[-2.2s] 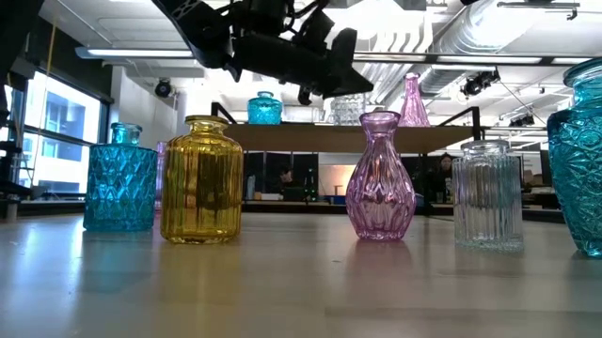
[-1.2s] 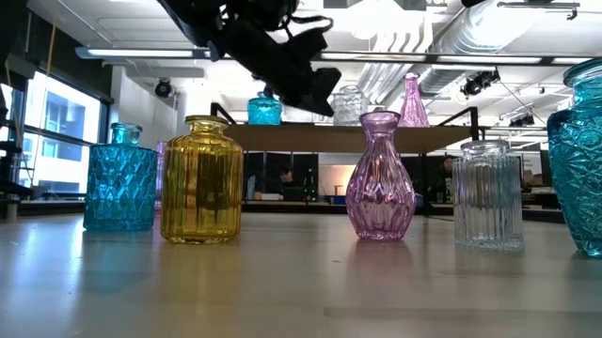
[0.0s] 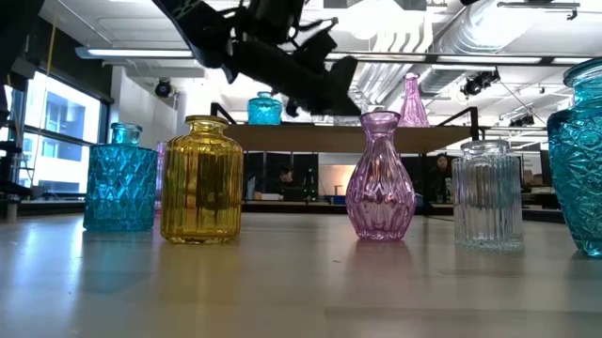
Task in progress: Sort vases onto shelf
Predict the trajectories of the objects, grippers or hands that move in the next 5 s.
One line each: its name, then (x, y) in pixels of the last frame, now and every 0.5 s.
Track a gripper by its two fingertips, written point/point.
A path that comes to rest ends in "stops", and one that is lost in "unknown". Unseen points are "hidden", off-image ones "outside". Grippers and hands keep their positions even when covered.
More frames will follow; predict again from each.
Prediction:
robot's left gripper: (360, 114)/(360, 114) (362, 101)/(362, 101) (363, 99)/(363, 99) (382, 105)/(382, 105) (384, 71)/(384, 71) (279, 39)/(279, 39) (198, 75)/(198, 75) (197, 81)/(197, 81) (198, 80)/(198, 80) (199, 77)/(199, 77) (201, 72)/(201, 72)
robot's right gripper: (462, 2)/(462, 2) (462, 2)/(462, 2) (462, 1)/(462, 1) (462, 1)/(462, 2) (462, 4)/(462, 4) (456, 40)/(456, 40) (358, 40)/(358, 40) (355, 86)/(355, 86) (358, 101)/(358, 101) (362, 104)/(362, 104) (355, 98)/(355, 98)

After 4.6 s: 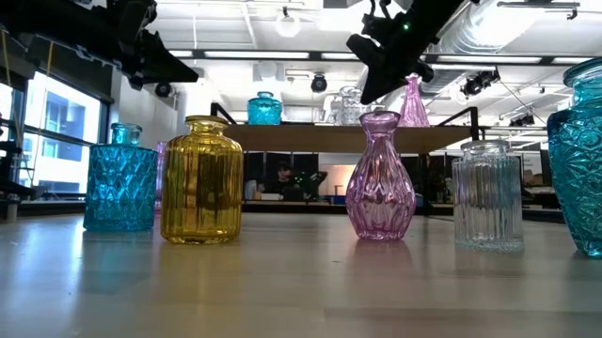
tall blue textured glass vase: (591, 159) (591, 159) (591, 159) (591, 159) (591, 159) (591, 159) (591, 159) (591, 159) (595, 159) (600, 158) (557, 93)
robot's left gripper: (199, 77)/(199, 77) (202, 65)/(202, 65) (208, 45)/(208, 45) (222, 44)/(222, 44) (237, 61)/(237, 61) (238, 60)/(238, 60) (238, 60)/(238, 60) (238, 60)/(238, 60) (239, 57)/(239, 56) (237, 49)/(237, 49) (234, 39)/(234, 39)
robot's right gripper: (362, 104)/(362, 104) (349, 90)/(349, 90) (361, 49)/(361, 49) (433, 49)/(433, 49) (555, 66)/(555, 66) (580, 61)/(580, 61) (577, 43)/(575, 54) outside outside outside (600, 47)/(600, 47)

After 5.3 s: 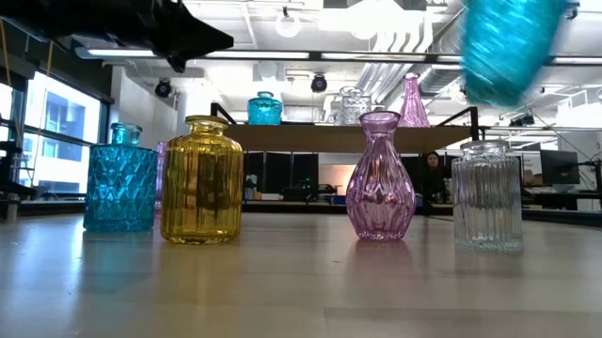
tall blue textured glass vase: (514, 28) (379, 23) (298, 46) (285, 66) (281, 72) (287, 71) (295, 82) (297, 91) (293, 91) (303, 89) (303, 87)
robot's left gripper: (234, 42)/(234, 42) (230, 56)/(230, 56) (228, 60)/(228, 60) (230, 57)/(230, 57) (238, 66)/(238, 66) (254, 79)/(254, 79) (269, 92)/(269, 92) (273, 93)/(273, 93) (269, 98)/(269, 98) (263, 102)/(263, 102) (271, 111)/(271, 111)
robot's right gripper: outside outside (315, 25)/(315, 25) (297, 62)/(298, 63) (290, 40)/(290, 40) (300, 47)/(300, 47) (304, 51)/(304, 52) (305, 71)/(305, 72) (313, 69)/(313, 69) (319, 67)/(319, 67) (317, 64)/(318, 65)

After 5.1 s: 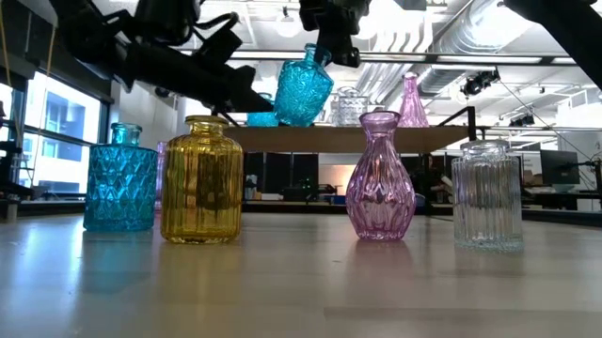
robot's left gripper: (273, 115)/(273, 115) (279, 117)/(279, 117) (282, 107)/(282, 107) (283, 103)/(283, 103) (281, 100)/(281, 100) (270, 92)/(270, 92) stops
robot's right gripper: (317, 64)/(318, 65) (317, 63)/(318, 64) (317, 62)/(317, 63) (315, 69)/(315, 69) (313, 76)/(313, 77) (319, 71)/(319, 72) (321, 70)/(322, 71) (321, 69)/(321, 71) (319, 68)/(319, 70) stops

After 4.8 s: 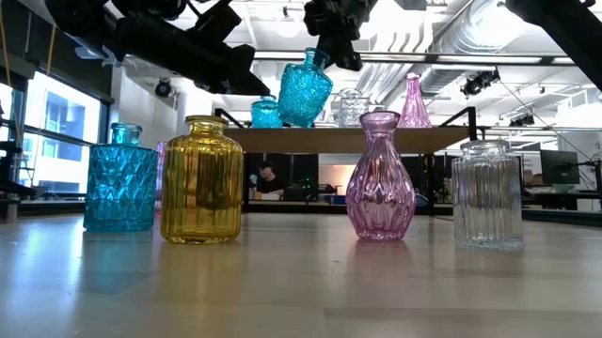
tall blue textured glass vase: (305, 90) (306, 91) (306, 93) (302, 90) (297, 86) (293, 84) (296, 86) (298, 88) (300, 91) stops
robot's left gripper: (271, 91)/(271, 91) (271, 91)/(271, 91) (276, 91)/(276, 91) (280, 40)/(280, 40) outside (259, 46)/(259, 46) (269, 71)/(269, 71) (278, 73)/(278, 73) (281, 71)/(281, 71) (282, 70)/(282, 70) (275, 57)/(275, 57)
robot's right gripper: (316, 66)/(316, 68) (316, 67)/(317, 68) (316, 69)/(317, 70) (322, 71)/(323, 73) (308, 62)/(309, 64) (302, 58)/(303, 60) (303, 59)/(304, 61) (310, 61)/(311, 63) (305, 57)/(309, 63) (307, 63)/(311, 69) (302, 68)/(306, 73)

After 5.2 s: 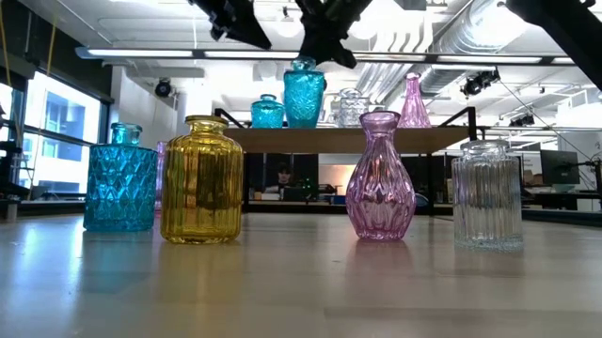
robot's left gripper: (270, 47)/(270, 47) (268, 43)/(268, 43) (262, 29)/(262, 29) outside outside outside outside outside outside outside outside
robot's right gripper: (297, 64)/(301, 69) (297, 62)/(300, 67) (337, 9)/(337, 9) (363, 38)/(363, 38) (344, 70)/(344, 70) (367, 77)/(367, 77) (358, 80)/(358, 80) (339, 61)/(339, 61) (329, 66)/(329, 66) (321, 72)/(321, 72) (316, 71)/(316, 71)

